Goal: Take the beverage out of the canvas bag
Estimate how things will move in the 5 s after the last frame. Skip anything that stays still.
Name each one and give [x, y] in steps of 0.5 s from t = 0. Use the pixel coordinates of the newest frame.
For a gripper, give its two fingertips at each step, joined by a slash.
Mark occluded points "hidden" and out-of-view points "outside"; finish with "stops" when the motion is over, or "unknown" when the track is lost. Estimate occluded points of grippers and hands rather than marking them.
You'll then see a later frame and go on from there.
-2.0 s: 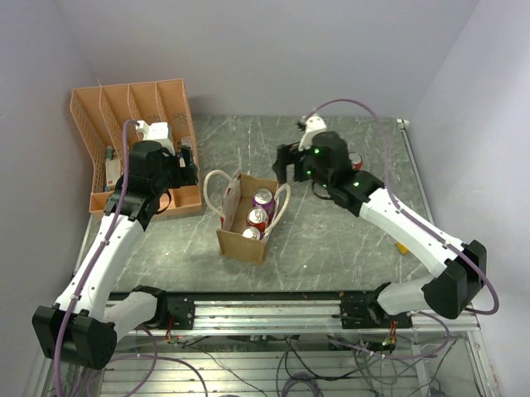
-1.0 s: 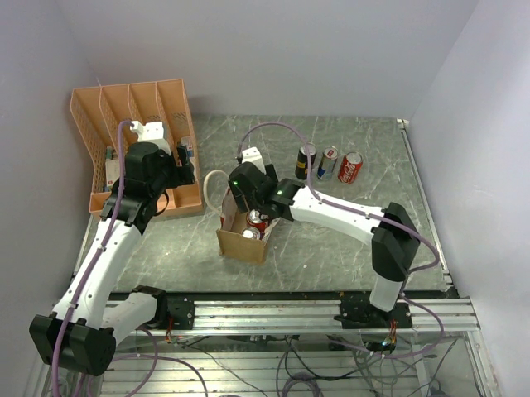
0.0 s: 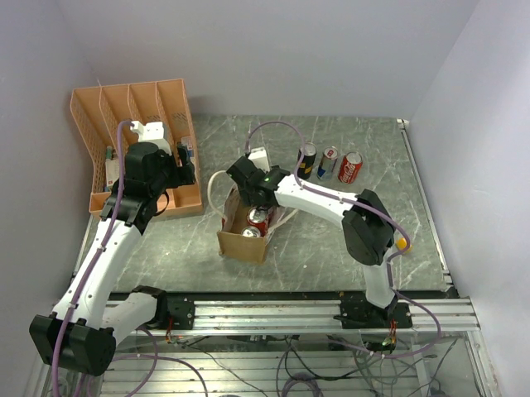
purple soda can: [263, 204] [263, 204] [271, 191] [302, 167] [320, 177] [314, 199] [304, 190] [303, 189] [304, 190] [312, 192] [312, 192]
robot's right gripper: [253, 199]/[276, 194] [253, 202]/[271, 198] [253, 184]/[273, 181] [301, 155]/[318, 160] [340, 169]/[360, 174] [305, 193]/[324, 190] [296, 185]/[315, 183] [295, 184]/[314, 182] [295, 180]/[320, 179] [312, 195]/[341, 194] [327, 173]/[356, 179]

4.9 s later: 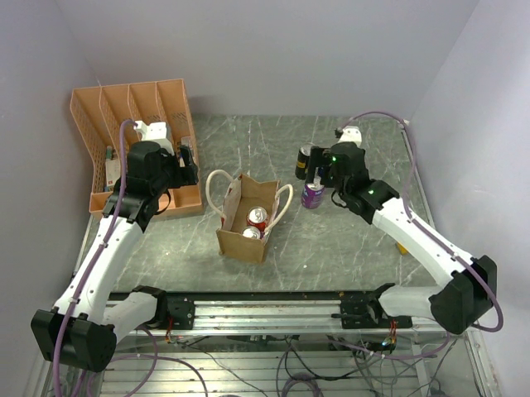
red cola can: [257, 222] [257, 222] [257, 222] [257, 222] [257, 222] [257, 222] [257, 222] [258, 219] [262, 194] [271, 192] [305, 171]
robot's right gripper: [310, 168]/[340, 170] [332, 196]/[358, 202] [316, 194]/[341, 199] [323, 185]/[349, 190] [249, 173]/[276, 164] [240, 213]/[262, 200] [245, 221]/[267, 210] [248, 218]/[265, 210] [255, 185]/[274, 181] [268, 180]/[277, 183] [303, 156]/[309, 159]

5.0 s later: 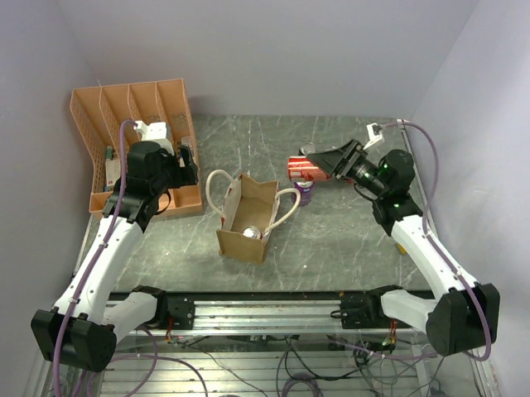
red cola can: [308, 169] [343, 187] [331, 197] [327, 192] [326, 191] [327, 192] [333, 194] stops
robot's right gripper: [309, 156]/[316, 158] [341, 174]/[359, 180] [327, 188]/[345, 190] [321, 182]/[340, 183] [320, 182]/[341, 183] [325, 177]/[352, 180] [322, 168]/[350, 170] [243, 186]/[265, 167] [240, 235]/[258, 212] [240, 246]/[257, 222] [243, 245]/[254, 230]

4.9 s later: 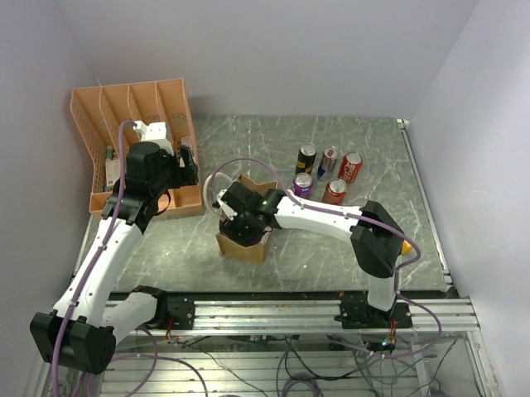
purple soda can: [251, 241] [254, 240] [259, 216] [288, 192] [328, 173] hidden [362, 194] [357, 196] [351, 195] stops
robot's right gripper: [243, 245]/[254, 230] [245, 246]/[256, 231] [250, 213]/[264, 203] [283, 188]/[296, 181] [324, 169]/[344, 168] [366, 191]/[384, 200] [358, 188]/[375, 197] [351, 189]/[368, 197] [344, 188]/[361, 196] [345, 187]/[362, 195] [341, 185]/[365, 194]

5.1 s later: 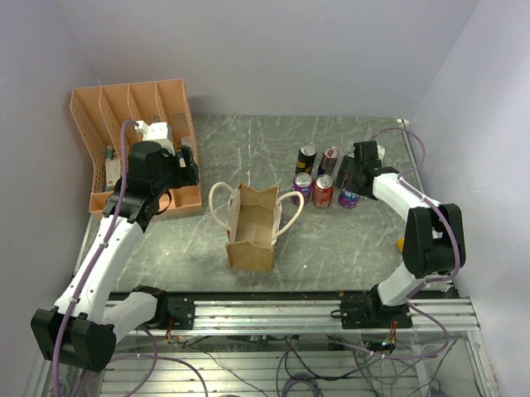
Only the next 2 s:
robot's left gripper: [172, 169]/[198, 167] [172, 169]/[198, 167] [173, 166]/[200, 164] [143, 156]/[175, 154] [130, 156]/[164, 157]
robot's right gripper: [340, 185]/[366, 194] [344, 175]/[372, 182] [316, 164]/[351, 163] [364, 160]/[399, 163] [359, 163]/[395, 161]

